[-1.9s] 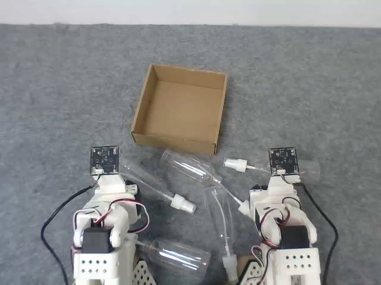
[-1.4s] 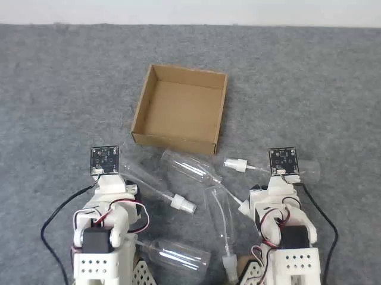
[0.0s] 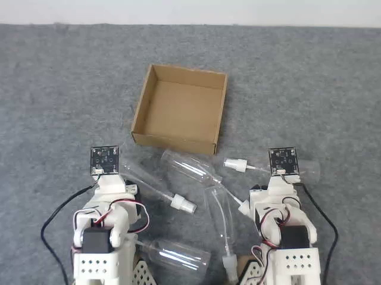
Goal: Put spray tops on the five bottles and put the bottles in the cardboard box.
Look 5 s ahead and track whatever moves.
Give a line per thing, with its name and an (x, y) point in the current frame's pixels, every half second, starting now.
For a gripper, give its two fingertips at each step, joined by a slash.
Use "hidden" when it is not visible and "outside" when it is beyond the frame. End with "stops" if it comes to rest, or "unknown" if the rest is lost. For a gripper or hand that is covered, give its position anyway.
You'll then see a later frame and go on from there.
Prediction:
right gripper: (258, 185)/(265, 185) (258, 185)/(265, 185) (257, 185)/(265, 186) (265, 176)/(272, 177) (274, 162)/(286, 161) (274, 160)/(308, 147) (278, 162)/(313, 145) (278, 166)/(308, 146) (278, 171)/(303, 148) (278, 176)/(299, 150) (279, 180)/(297, 152)

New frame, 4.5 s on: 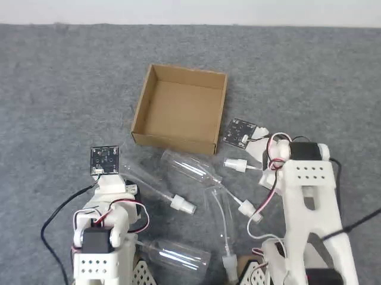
clear plastic bottle: hidden hidden (291, 174) (291, 174) (291, 174) (288, 170) (285, 167) hidden hidden hidden (230, 134)
white spray top with tube: (248, 167) (248, 167) (248, 168) (248, 168) (248, 167) (244, 163) (240, 159) hidden hidden hidden (221, 158)
right gripper: (278, 176)/(299, 150) (279, 180)/(297, 152) (279, 184)/(294, 154) (279, 186)/(291, 158) (278, 187)/(287, 162) (272, 185)/(283, 159) (263, 182)/(276, 155) (239, 179)/(256, 154) (216, 177)/(237, 153) (210, 164)/(234, 144) (213, 146)/(240, 130)

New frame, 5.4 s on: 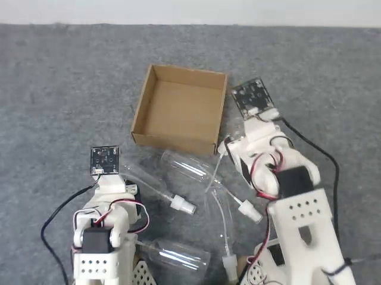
clear plastic bottle: (245, 134) (256, 132) (257, 132) (265, 130) (270, 128) (279, 127) (284, 127) (289, 126) (299, 126) (309, 126) (318, 125)
left gripper: (121, 179)/(128, 180) (121, 179)/(128, 180) (121, 179)/(128, 180) (122, 179)/(129, 180) (124, 175)/(130, 175) (125, 164)/(133, 166) (127, 157)/(141, 161) (129, 149)/(150, 157) (153, 146)/(174, 157) (182, 145)/(203, 160) (205, 138)/(226, 154)
right gripper: (226, 138)/(257, 128) (236, 131)/(268, 123) (238, 131)/(270, 124) (247, 126)/(279, 122) (252, 123)/(284, 121) (262, 120)/(294, 120) (269, 119)/(299, 120) (276, 117)/(305, 120) (285, 116)/(315, 120) (296, 115)/(325, 121) (305, 114)/(334, 121)

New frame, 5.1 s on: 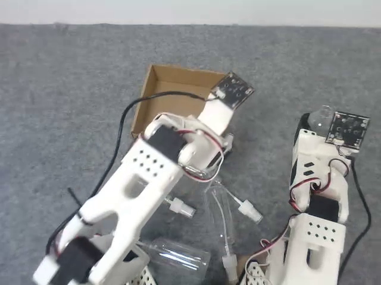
open cardboard box: (180, 109) (180, 109) (180, 109) (178, 107) (173, 104) stops
left gripper: (210, 137)/(230, 152) (217, 129)/(236, 144) (217, 129)/(236, 144) (216, 131)/(235, 146) (214, 132)/(232, 146) (215, 136)/(230, 148) (217, 141)/(228, 152) (218, 144)/(227, 154) stops

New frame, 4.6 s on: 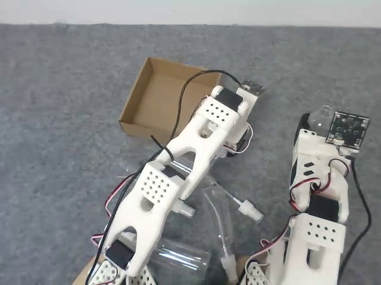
clear plastic bottle: (320, 125) (320, 125) (319, 125) (306, 124) (290, 124) (278, 125) (271, 125) (266, 126) (262, 126) (254, 127) (240, 130)
white spray top with tube: (217, 154) (217, 153) (214, 147) (205, 139) (194, 138) (189, 131) (185, 122) (176, 116) (162, 110) (146, 103) (140, 99)
left gripper: (219, 144)/(227, 153) (219, 143)/(227, 151) (217, 132)/(226, 139) (211, 121)/(220, 127) (200, 114)/(210, 119) (194, 104)/(204, 108) (185, 96)/(196, 98) (171, 91)/(182, 91) (154, 85)/(165, 82) (135, 79)/(145, 74) (126, 79)/(134, 73)
right gripper: (307, 113)/(336, 121) (307, 113)/(336, 121) (307, 113)/(335, 121) (292, 113)/(321, 119) (275, 114)/(305, 117) (262, 116)/(293, 117) (254, 116)/(285, 116) (248, 117)/(279, 116) (243, 118)/(275, 116) (235, 120)/(267, 116) (222, 126)/(252, 119)

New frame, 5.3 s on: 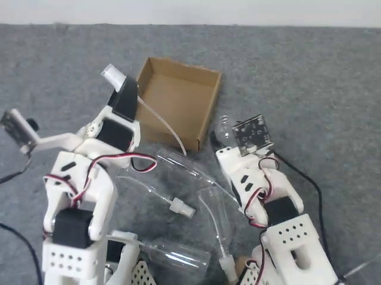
clear plastic bottle: (230, 134) (215, 144) (201, 151) (195, 152) (191, 154) (192, 154) (195, 152) (198, 150) (199, 153) stops
white spray top with tube: (138, 100) (133, 100) (121, 99) (124, 102) (128, 102) (134, 104) (140, 107) (146, 111) (160, 118) (171, 125) (174, 129)
left gripper: (122, 83)/(129, 75) (116, 84)/(123, 77) (102, 84)/(108, 77) (105, 87)/(110, 79) (110, 86)/(116, 79) (116, 88)/(123, 81) (123, 92)/(131, 85) (130, 96)/(139, 88) (146, 100)/(155, 94) (161, 108)/(170, 102) (164, 111)/(173, 105)
right gripper: (213, 132)/(241, 122) (197, 145)/(223, 131) (184, 153)/(209, 137) (178, 153)/(203, 137) (175, 157)/(199, 138) (176, 157)/(198, 138) (178, 154)/(202, 136) (181, 151)/(205, 134) (182, 154)/(206, 137) (183, 157)/(207, 140) (183, 157)/(207, 140)

